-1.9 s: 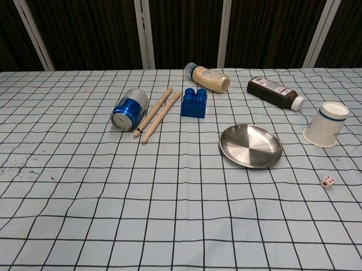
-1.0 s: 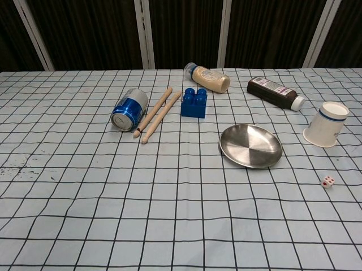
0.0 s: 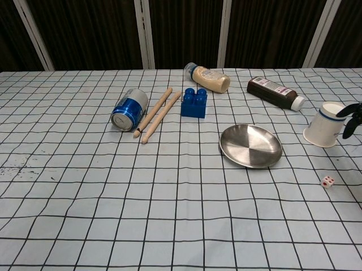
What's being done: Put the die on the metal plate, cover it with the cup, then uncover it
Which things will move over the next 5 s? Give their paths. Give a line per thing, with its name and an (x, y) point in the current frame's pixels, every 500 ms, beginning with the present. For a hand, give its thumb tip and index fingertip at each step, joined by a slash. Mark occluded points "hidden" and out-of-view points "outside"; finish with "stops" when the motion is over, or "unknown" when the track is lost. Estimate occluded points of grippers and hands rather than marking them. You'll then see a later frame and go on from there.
small white die: (328, 182) (328, 182) (328, 182) (328, 182) (328, 182) (328, 182) (326, 180) (326, 180) (326, 180) (326, 176) (317, 166)
robot hand with orange thumb tip: (361, 167)/(344, 138) (355, 178)/(330, 151) (345, 184)/(321, 159) (339, 189)/(317, 166) (335, 189)/(318, 169) (332, 187)/(318, 169) (329, 183)/(321, 171) (329, 183)/(322, 172) (329, 184)/(323, 173) (329, 179)/(324, 169) (320, 169)/(314, 159)

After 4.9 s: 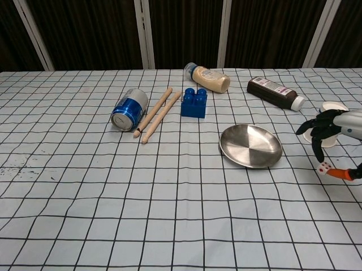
small white die: (324, 168) (290, 155) (266, 146) (259, 143) (253, 143) (250, 145) stops
robot hand with orange thumb tip: (328, 172)/(321, 161) (292, 158)/(287, 149) (268, 148)/(263, 140) (261, 145)/(257, 137) (260, 149)/(247, 126) (281, 137)/(257, 96) (311, 122)/(285, 83) (332, 126)/(305, 95) (331, 122)/(314, 99) (334, 118)/(322, 101) (340, 119)/(328, 104)

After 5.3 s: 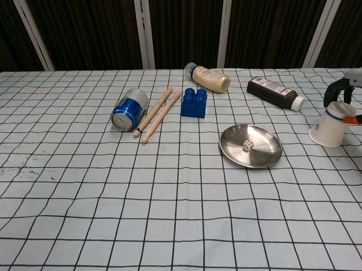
white paper cup with blue stripe: (333, 125) (331, 121) (312, 110) (264, 124) (252, 129) (260, 133) (267, 139) (247, 139) (249, 132) (270, 131) (267, 138)
round metal plate: (251, 146) (251, 146) (251, 146) (251, 146) (251, 146) (251, 145) (255, 145) (252, 148) (251, 146) (263, 143) (265, 146)
robot hand with orange thumb tip: (343, 120)/(331, 106) (341, 116)/(330, 102) (323, 104)/(311, 89) (273, 118)/(260, 103) (260, 123)/(248, 108) (267, 128)/(255, 113) (277, 134)/(262, 119) (252, 135)/(239, 120) (255, 129)/(243, 114) (277, 129)/(265, 113) (273, 135)/(261, 119)

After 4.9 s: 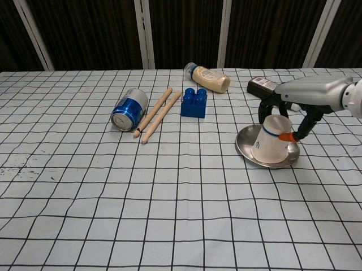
white paper cup with blue stripe: (272, 139) (247, 132) (273, 133) (263, 143) (249, 134) (272, 126) (287, 108) (329, 110) (336, 121) (333, 125) (333, 127)
round metal plate: (268, 146) (254, 145) (261, 144) (266, 150) (253, 151) stops
robot hand with orange thumb tip: (279, 137)/(266, 121) (251, 129)/(240, 113) (279, 130)/(266, 115) (270, 141)/(255, 124) (255, 131)/(243, 116) (279, 123)/(265, 107) (295, 107)/(281, 90) (336, 108)/(322, 93) (343, 118)/(330, 103) (339, 122)/(327, 107) (346, 127)/(324, 96)

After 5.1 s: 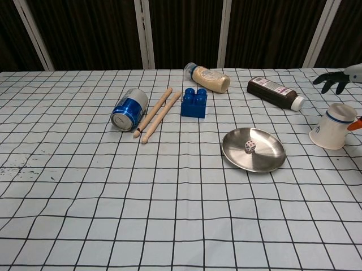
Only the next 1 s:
robot's right hand: (337, 114) outside outside

